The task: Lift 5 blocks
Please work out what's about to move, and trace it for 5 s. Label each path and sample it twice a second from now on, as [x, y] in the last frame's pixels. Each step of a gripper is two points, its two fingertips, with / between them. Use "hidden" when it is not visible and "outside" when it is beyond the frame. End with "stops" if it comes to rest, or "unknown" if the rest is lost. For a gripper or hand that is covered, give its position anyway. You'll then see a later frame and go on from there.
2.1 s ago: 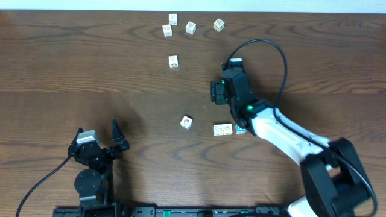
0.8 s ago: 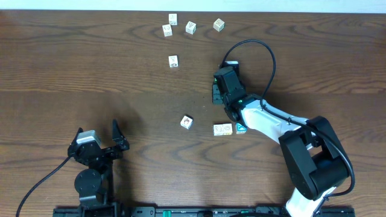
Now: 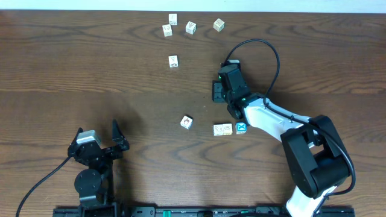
robot's right gripper: [216, 84]/[230, 85] [216, 86]/[228, 86] [218, 86]/[225, 86] [229, 85]/[229, 85] [222, 81]/[241, 79] [226, 82]/[242, 80] [223, 82]/[237, 80] [222, 83]/[235, 81] [221, 83]/[232, 80] [222, 82]/[230, 80] [227, 82]/[233, 81]

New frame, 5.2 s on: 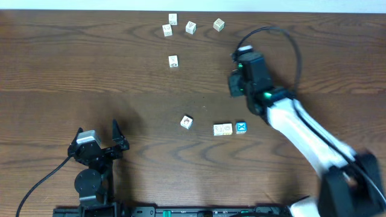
robot's left gripper: [81, 128]/[113, 120] [82, 128]/[113, 120] [82, 128]/[113, 120] [82, 128]/[113, 120] [82, 128]/[113, 120] [82, 128]/[113, 120] [82, 128]/[113, 120] [81, 128]/[113, 120] [81, 127]/[113, 120] [96, 99]/[128, 98] [146, 101]/[169, 105]
robot's right gripper: [237, 74]/[243, 73] [259, 109]/[265, 109] [253, 125]/[259, 125] [246, 124]/[252, 124] [245, 125]/[251, 125] [244, 125]/[254, 126] [243, 121]/[255, 122] [240, 97]/[255, 97] [254, 87]/[271, 86] [271, 93]/[293, 93] [274, 92]/[296, 93]

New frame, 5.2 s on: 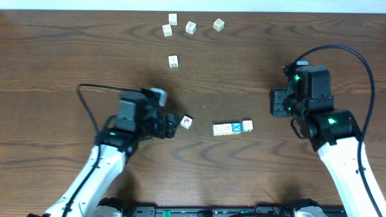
robot's left gripper: [160, 113]/[180, 118] [168, 108]/[186, 118] [167, 110]/[184, 119] [177, 115]/[193, 125] [180, 120]/[195, 129] [182, 117]/[194, 125] [181, 117]/[190, 122] [183, 118]/[186, 119] [184, 119]/[188, 121] [190, 122]/[195, 124] [196, 128]/[201, 129]

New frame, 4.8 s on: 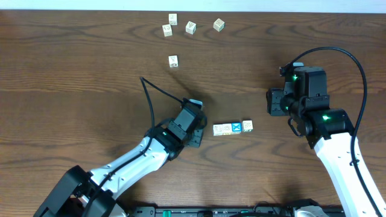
robot's left gripper: [193, 125]/[198, 127] [200, 127]/[205, 128] [201, 127]/[207, 128] [201, 127]/[207, 128] [205, 130]/[210, 131] [203, 129]/[208, 129] [202, 128]/[209, 129] [201, 128]/[210, 129] [199, 130]/[209, 130] [200, 128]/[203, 128] [197, 124]/[198, 124]
robot's right gripper: [268, 94]/[285, 94] [268, 94]/[285, 94] [268, 94]/[284, 94] [268, 94]/[284, 94] [269, 94]/[284, 94] [269, 94]/[284, 94] [269, 94]/[284, 94] [269, 94]/[284, 94] [269, 94]/[284, 94] [269, 94]/[284, 94] [274, 107]/[274, 107]

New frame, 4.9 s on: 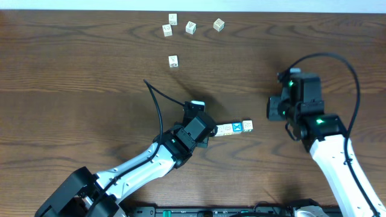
robot's right gripper: [275, 101]/[275, 101] [270, 113]/[270, 113] [267, 122]/[267, 122] [263, 122]/[263, 122] [256, 123]/[256, 123] [253, 125]/[253, 125] [249, 126]/[249, 126] [250, 126]/[250, 126] [253, 126]/[253, 126] [251, 119]/[251, 119] [248, 116]/[248, 116]

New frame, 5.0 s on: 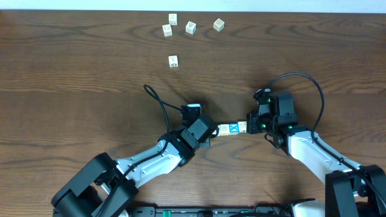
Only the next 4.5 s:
robot's left gripper: [199, 128]/[200, 128] [199, 128]/[200, 128] [199, 128]/[200, 128] [199, 128]/[199, 128] [199, 128]/[199, 128] [194, 135]/[195, 135] [198, 139]/[198, 139] [204, 146]/[205, 146] [203, 144]/[204, 144] [203, 141]/[204, 141]
robot's right gripper: [248, 116]/[248, 116] [242, 118]/[242, 118] [242, 119]/[242, 119] [243, 117]/[243, 117] [255, 113]/[255, 113] [259, 118]/[259, 118] stops

